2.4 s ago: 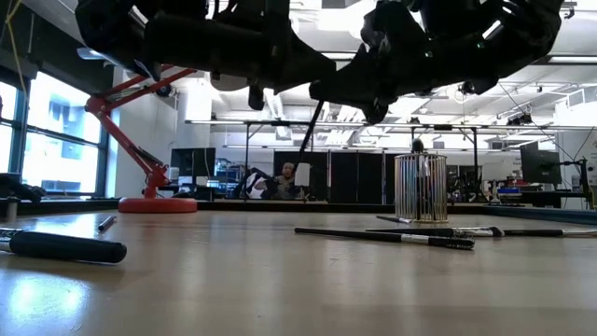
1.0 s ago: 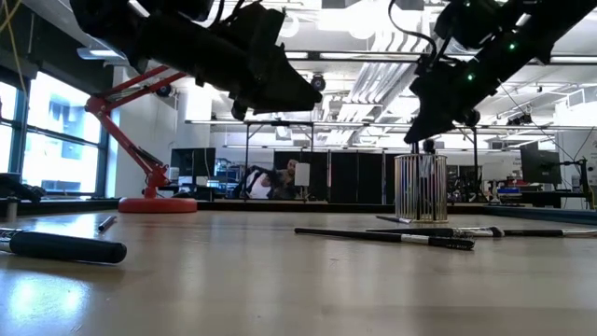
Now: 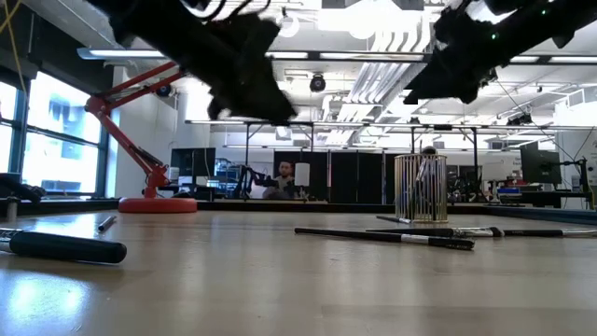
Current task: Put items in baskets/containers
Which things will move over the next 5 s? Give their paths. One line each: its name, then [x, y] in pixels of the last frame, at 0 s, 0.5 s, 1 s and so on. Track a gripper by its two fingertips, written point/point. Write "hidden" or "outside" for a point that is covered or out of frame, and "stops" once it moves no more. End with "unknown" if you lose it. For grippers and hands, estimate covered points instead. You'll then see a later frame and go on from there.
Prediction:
slim black brush with silver ferrule: [107, 223] [107, 223] [107, 223] [108, 223] [113, 223] [115, 223] [116, 223] [129, 219] [145, 213] [227, 157] [294, 100]
robot's left gripper: [285, 125]/[294, 119] [176, 169]/[190, 168] [132, 178]/[149, 179] [91, 210]/[111, 215] [110, 209]/[129, 214] [132, 208]/[149, 211] [142, 215]/[159, 218] [146, 221]/[153, 222] [177, 211]/[177, 211] [257, 122]/[257, 122] [323, 53]/[323, 53]
robot's right gripper: [403, 92]/[406, 97] [391, 83]/[390, 91] [393, 96]/[392, 102] [393, 89]/[391, 95] [393, 88]/[391, 94] [393, 88]/[391, 94] [393, 87]/[391, 93] [393, 87]/[391, 93] [393, 87]/[391, 93] [393, 97]/[391, 103] [350, 91]/[350, 97]

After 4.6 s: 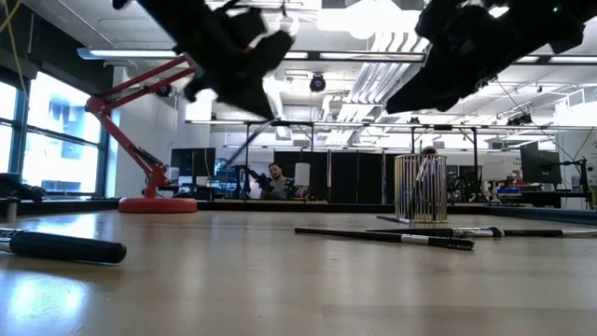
slim black brush with silver ferrule: [247, 143] [306, 90] [303, 93] [312, 86] [321, 90] [326, 105] [363, 134] [399, 163] [407, 178] [409, 186] [409, 186]
robot's left gripper: [276, 115]/[276, 115] [320, 37]/[320, 37] [319, 40]/[319, 40] [326, 21]/[326, 21] [329, 32]/[329, 32] [325, 57]/[328, 51] [320, 80]/[326, 70] [319, 82]/[325, 72] [317, 91]/[323, 82] [316, 122]/[321, 116] [338, 87]/[340, 79]
robot's right gripper: [387, 104]/[386, 109] [340, 80]/[340, 87] [318, 48]/[318, 58] [310, 49]/[311, 59] [311, 60]/[311, 62] [316, 78]/[316, 79] [370, 81]/[370, 81] [394, 119]/[396, 120] [393, 104]/[398, 107] [460, 104]/[459, 105] outside

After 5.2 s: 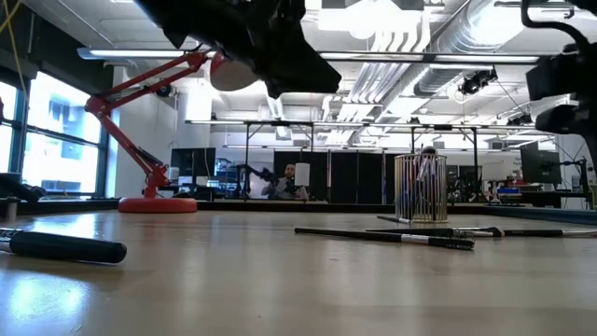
long black brush with silver ferrule: [540, 232] [540, 232] [540, 232] [498, 192] [441, 137] [403, 101] [387, 93] [382, 108] [376, 124] [355, 78] [334, 28]
robot's left gripper: [337, 88]/[340, 80] [338, 88]/[340, 79] [337, 90]/[340, 80] [341, 90]/[343, 80] [339, 69]/[344, 71] [342, 65]/[345, 78] [342, 77]/[342, 91] [342, 92]/[342, 93] [312, 131]/[312, 131] [279, 149]/[279, 149] [322, 71]/[322, 71]
robot's right gripper: outside outside outside outside [516, 138]/[516, 139] [444, 103]/[444, 103] [442, 99]/[442, 100] [436, 96]/[436, 96] [440, 110]/[437, 120] [425, 113]/[423, 120] [361, 30]/[360, 43]

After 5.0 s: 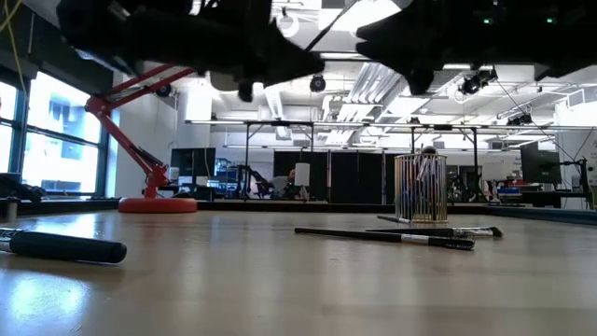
thin black makeup brush: [416, 186] [416, 186] [416, 186] [416, 186] [420, 186] [437, 186] stops
slim black brush with silver ferrule: [409, 186] [409, 186] [409, 186] [409, 186] [414, 186] [431, 186] stops
long black brush with silver ferrule: [332, 24] [349, 34] [353, 42] [364, 77] [398, 135] [406, 142] [415, 154] [423, 166] [428, 174] stops
gold wire holder: [421, 189] [421, 189] [421, 189] [421, 189] [425, 189] [442, 189] stops
robot's left gripper: [325, 67]/[325, 67] [350, 66]/[350, 66] [348, 77]/[348, 76] [336, 98]/[345, 92] [334, 102]/[344, 96] [333, 105]/[343, 99] [332, 107]/[342, 102] [333, 107]/[343, 101] [333, 107]/[343, 101] [335, 109]/[344, 103] [328, 121]/[336, 122]
robot's right gripper: [356, 31]/[356, 45] [341, 12]/[343, 25] [342, 21]/[343, 23] [345, 71]/[345, 72] [389, 111]/[389, 111] [393, 101]/[393, 101] [414, 118]/[414, 119] [410, 153]/[413, 152] [410, 114]/[416, 115] [458, 103]/[458, 110] [482, 123]/[482, 124]

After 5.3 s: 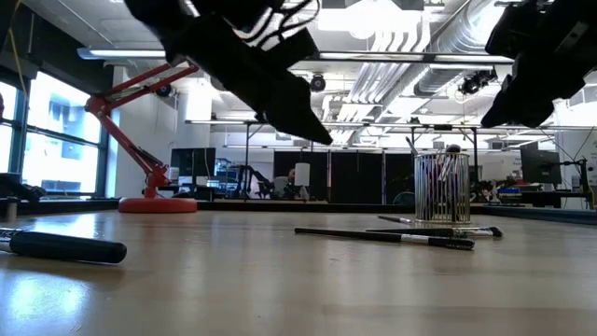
black angled makeup brush: [436, 231] [436, 231] [436, 231] [436, 231] [436, 231] [436, 231] [437, 230] [426, 174] [401, 139] [369, 129] [354, 124]
robot's left gripper: [325, 138]/[331, 142] [312, 155]/[319, 157] [315, 143]/[326, 138] [328, 119]/[341, 110] [331, 118]/[343, 109] [331, 118]/[343, 109] [332, 118]/[343, 109] [338, 107]/[345, 100] [333, 97]/[340, 94] [332, 114]/[340, 119] [329, 115]/[336, 120]
robot's right gripper: [484, 122]/[483, 123] [450, 96]/[450, 96] [465, 128]/[465, 128] [511, 197]/[501, 196] [502, 223]/[490, 219] [512, 246]/[500, 242] [505, 239]/[504, 239] [496, 172]/[496, 172] [437, 118]/[437, 118] [425, 122]/[425, 122] [417, 122]/[417, 122]

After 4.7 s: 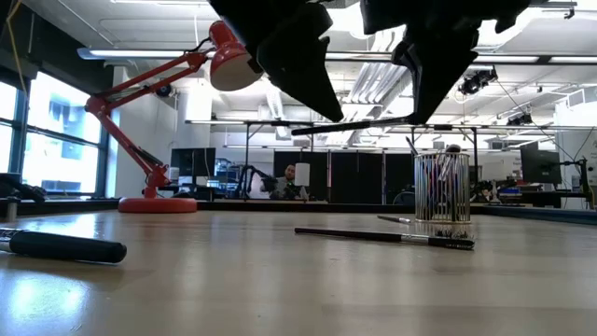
black angled makeup brush: [356, 125] [352, 124] [350, 127] [344, 123] [339, 119] [342, 120] [346, 121] [348, 126] [349, 133] [349, 138] [345, 133]
robot's left gripper: [332, 113]/[339, 119] [326, 119]/[331, 123] [327, 125]/[327, 125] [328, 127]/[330, 128] [326, 129]/[326, 129] [323, 129]/[323, 129] [324, 125]/[324, 125] [330, 119]/[332, 122] [327, 119]/[330, 123] [322, 162]/[325, 169] [334, 158]/[338, 164]
robot's right gripper: [421, 123]/[421, 123] [417, 121]/[417, 121] [414, 119]/[414, 119] [407, 114]/[407, 114] [406, 114]/[406, 114] [408, 114]/[408, 114] [411, 116]/[411, 116] [417, 118]/[417, 118] [412, 117]/[412, 117] [410, 116]/[410, 116] [407, 114]/[407, 114]

